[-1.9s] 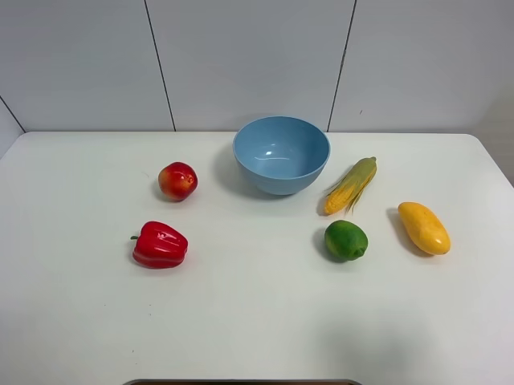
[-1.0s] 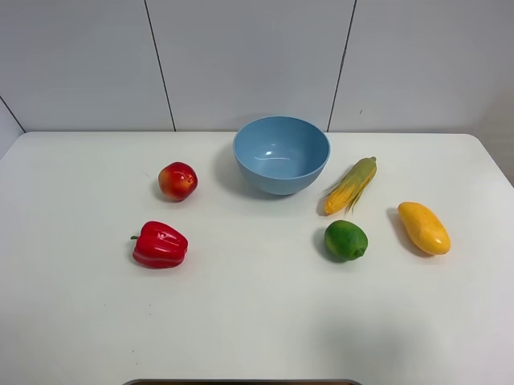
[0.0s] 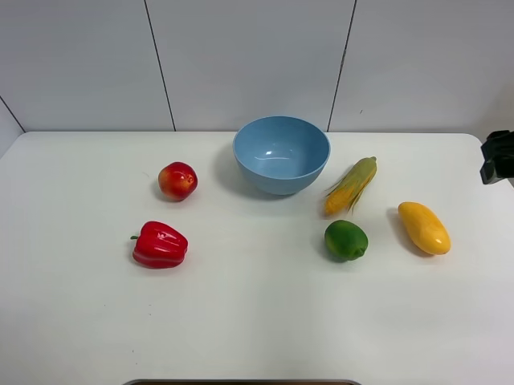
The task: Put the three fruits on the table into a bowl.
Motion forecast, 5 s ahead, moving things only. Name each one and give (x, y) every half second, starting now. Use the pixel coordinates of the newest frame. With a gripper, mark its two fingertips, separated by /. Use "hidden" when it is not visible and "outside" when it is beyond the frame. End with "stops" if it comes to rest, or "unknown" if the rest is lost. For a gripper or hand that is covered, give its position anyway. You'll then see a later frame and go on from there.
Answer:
yellow mango: (424, 228) (424, 228) (424, 228) (424, 228) (424, 228) (424, 228) (424, 228) (424, 228) (425, 228) (425, 227) (410, 183)
right gripper: (485, 184)/(512, 178) (432, 182)/(483, 177) (408, 206)/(460, 201) (398, 225)/(446, 221) (398, 234)/(444, 231) (401, 239)/(448, 238) (403, 238)/(447, 236) (404, 237)/(446, 234) (404, 237)/(444, 232) (404, 235)/(442, 229) (389, 192)/(429, 186)

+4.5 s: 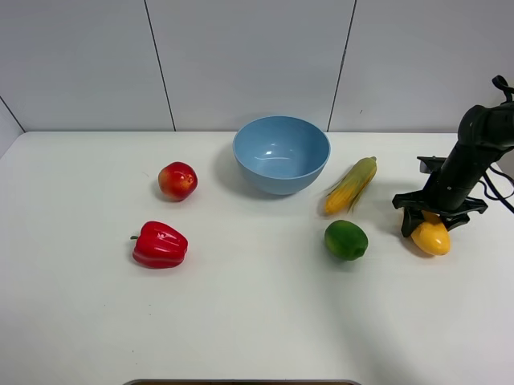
yellow mango: (426, 229) (411, 185) (396, 142) (361, 125) (313, 126) (290, 135) (285, 150) (282, 157) (282, 160) (280, 163) (278, 164)
right gripper: (405, 237)/(443, 231) (389, 194)/(429, 188) (374, 150)/(416, 144) (340, 134)/(380, 128) (293, 136)/(328, 131) (273, 145)/(304, 140) (268, 147)/(301, 142) (271, 142)/(306, 136) (279, 133)/(317, 127) (294, 134)/(335, 126) (315, 159)/(360, 146)

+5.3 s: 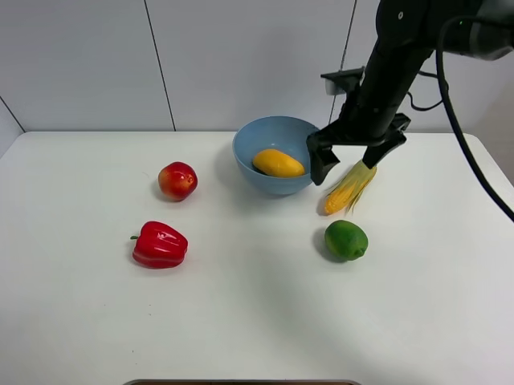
green lime: (346, 240) (346, 240) (346, 240) (346, 240) (346, 240) (346, 240) (346, 240) (345, 241) (349, 227) (352, 213) (349, 181)
right gripper: (317, 184)/(369, 168) (320, 215)/(371, 198) (324, 245)/(373, 227) (323, 239)/(371, 220) (319, 248)/(367, 230) (319, 256)/(365, 237) (320, 261)/(365, 241) (325, 260)/(362, 242) (327, 246)/(365, 228) (329, 232)/(369, 214) (324, 198)/(366, 182)

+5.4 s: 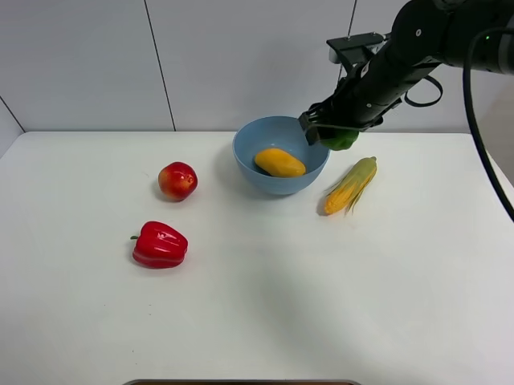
yellow mango: (280, 163) (280, 163) (281, 159) (283, 156) stops
green lime: (337, 131) (317, 132) (302, 158) (291, 164) (280, 170) stops
right gripper: (310, 144)/(353, 133) (294, 142)/(331, 135) (289, 154)/(326, 144) (324, 130)/(372, 116) (359, 106)/(419, 88) (440, 107)/(494, 93) outside outside outside outside outside

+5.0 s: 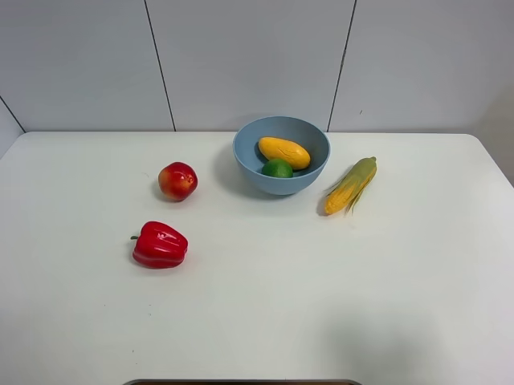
left gripper: outside outside outside outside outside (0, 136)/(54, 138) (39, 129)/(93, 132) (83, 120)/(138, 126) (119, 121)/(173, 128) (139, 147)/(189, 156) (152, 162)/(197, 175)

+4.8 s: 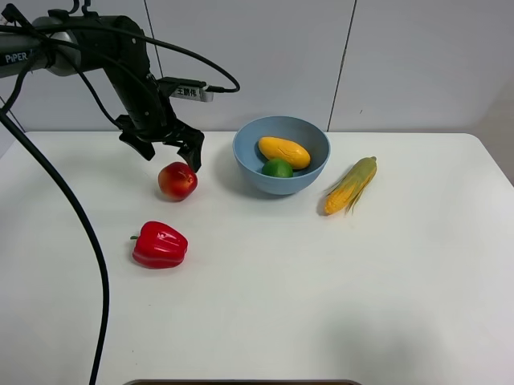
red pomegranate: (177, 181) (177, 181) (177, 181) (177, 181) (177, 181) (176, 182) (169, 164) (178, 122) (211, 123) (249, 135) (272, 142)
left gripper: (150, 160)/(196, 172) (156, 168)/(199, 182) (153, 171)/(195, 188) (158, 182)/(196, 200) (161, 184)/(194, 202) (161, 184)/(192, 202) (153, 165)/(189, 184) (161, 125)/(204, 140) (195, 126)/(238, 138) (234, 137)/(274, 149) (258, 144)/(296, 155)

